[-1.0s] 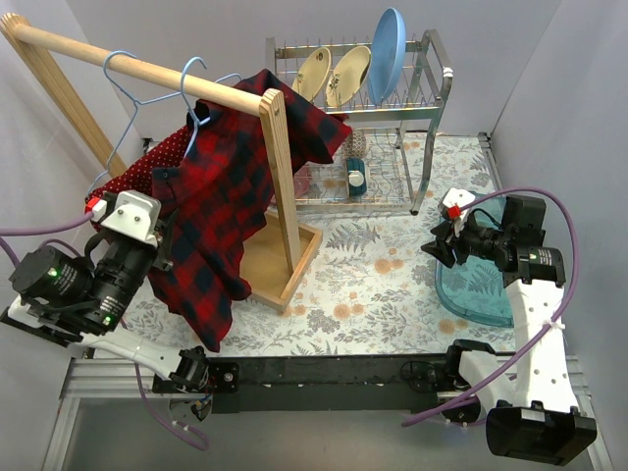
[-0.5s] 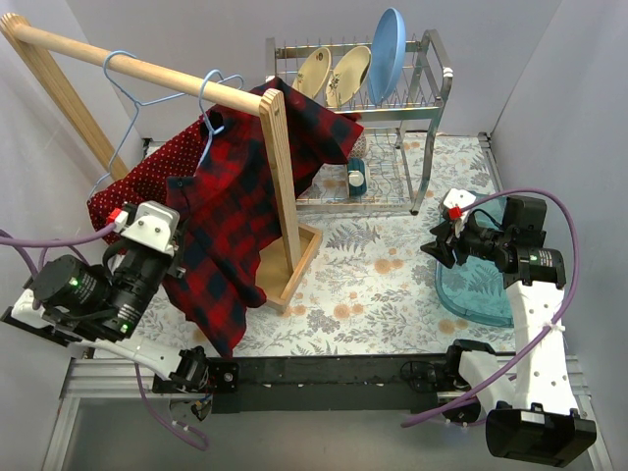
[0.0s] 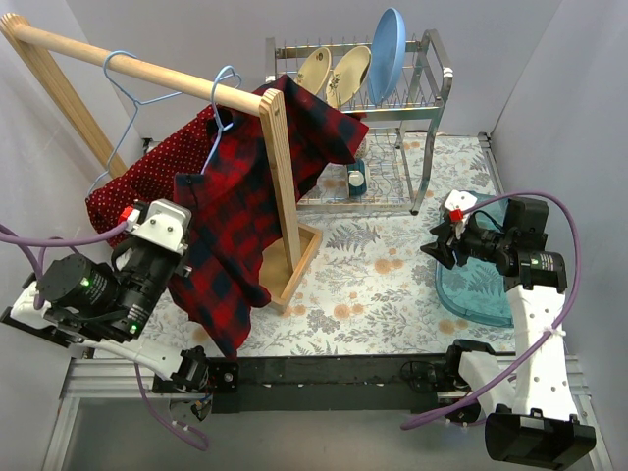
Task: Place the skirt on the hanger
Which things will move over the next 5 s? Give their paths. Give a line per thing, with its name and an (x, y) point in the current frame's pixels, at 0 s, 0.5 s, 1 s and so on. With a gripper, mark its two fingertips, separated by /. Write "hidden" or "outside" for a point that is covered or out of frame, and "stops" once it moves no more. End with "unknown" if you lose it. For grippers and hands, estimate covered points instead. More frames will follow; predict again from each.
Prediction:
red and navy plaid skirt: (251, 196) (264, 195) (269, 186) (249, 176) (249, 180) (255, 170) (256, 195) (257, 203) stops
light blue wire hanger: (233, 132) (254, 132) (261, 122) (226, 112) (228, 122) (240, 119) (236, 134) stops
red polka-dot garment: (162, 178) (162, 179) (164, 179) (162, 181) (163, 183) (175, 174) (177, 172) (179, 172) (182, 178) (177, 180) (186, 181)
robot's left gripper: (192, 209)/(196, 210) (215, 210)/(219, 211) (221, 202)/(225, 203) (192, 189)/(197, 189) (199, 196)/(203, 197) (221, 190)/(224, 191) (219, 205)/(224, 207) (208, 207)/(241, 216) (181, 206)/(226, 217) (160, 195)/(200, 209) (159, 203)/(198, 219)
robot's right gripper: (421, 246)/(430, 231) (420, 248)/(429, 232) (420, 251)/(429, 235) (419, 253)/(427, 237) (418, 253)/(427, 237) (419, 256)/(428, 239) (419, 256)/(427, 239) (419, 256)/(428, 240) (419, 257)/(428, 241) (418, 252)/(439, 224) (458, 206)/(502, 192)

